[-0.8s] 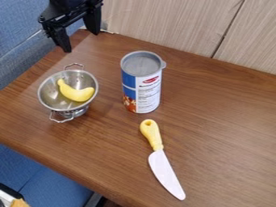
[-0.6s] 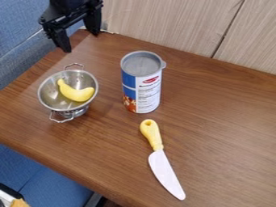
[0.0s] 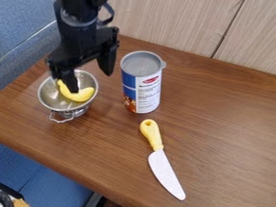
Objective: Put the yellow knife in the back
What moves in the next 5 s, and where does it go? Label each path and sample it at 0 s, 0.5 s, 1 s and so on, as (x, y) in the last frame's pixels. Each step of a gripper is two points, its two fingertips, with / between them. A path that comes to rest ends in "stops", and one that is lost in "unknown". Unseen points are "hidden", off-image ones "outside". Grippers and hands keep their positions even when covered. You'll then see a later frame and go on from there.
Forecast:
yellow-handled toy knife: (163, 159) (163, 159) (163, 159) (163, 159) (164, 156) (161, 146) (183, 107) (176, 47) (155, 47) (134, 47) (129, 52)
black robot gripper: (75, 92)/(109, 75) (103, 133)/(141, 121) (131, 157)/(169, 147) (145, 153)/(174, 145) (152, 148)/(172, 142) (151, 137)/(169, 134) (168, 97)/(191, 90) (160, 43)/(175, 35) (141, 45)/(153, 38) (123, 46)/(132, 41) (117, 52)/(125, 46)

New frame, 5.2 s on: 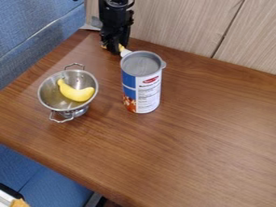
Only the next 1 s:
black robot gripper: (116, 54)/(124, 48) (107, 59)/(121, 48) (101, 37)/(117, 24)

